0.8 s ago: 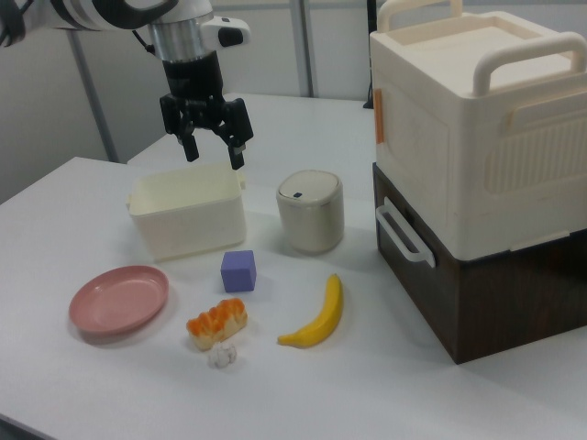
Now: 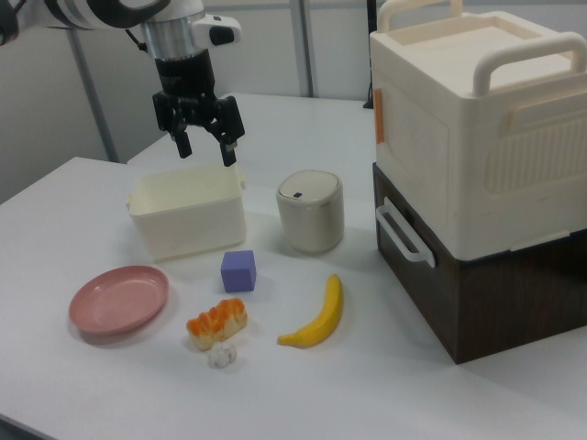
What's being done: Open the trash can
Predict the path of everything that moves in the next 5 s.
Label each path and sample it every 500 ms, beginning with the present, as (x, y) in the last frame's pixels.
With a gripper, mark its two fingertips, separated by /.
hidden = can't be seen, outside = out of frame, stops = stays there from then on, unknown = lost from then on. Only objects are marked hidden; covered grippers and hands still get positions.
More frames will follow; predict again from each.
gripper: (230, 163)/(189, 156) (230, 163)/(189, 156) (230, 163)/(190, 156) (230, 163)/(190, 156) (231, 161)/(191, 154) (240, 148)/(200, 142) (238, 150)/(213, 146) (241, 174)/(241, 174) (266, 182)/(266, 182) (288, 184)/(287, 184) (302, 175)/(302, 175)

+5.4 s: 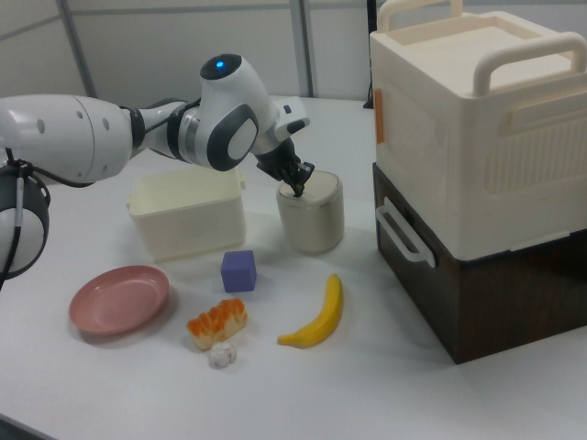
gripper: (301, 191)/(301, 190) (303, 188)/(303, 188) (303, 188)/(303, 188) (303, 188)/(302, 188) (302, 180)/(301, 180) (285, 150)/(285, 150) (252, 137)/(251, 136) (197, 137)/(197, 137) (197, 151)/(196, 151) (213, 167)/(193, 160) (243, 177)/(201, 163)

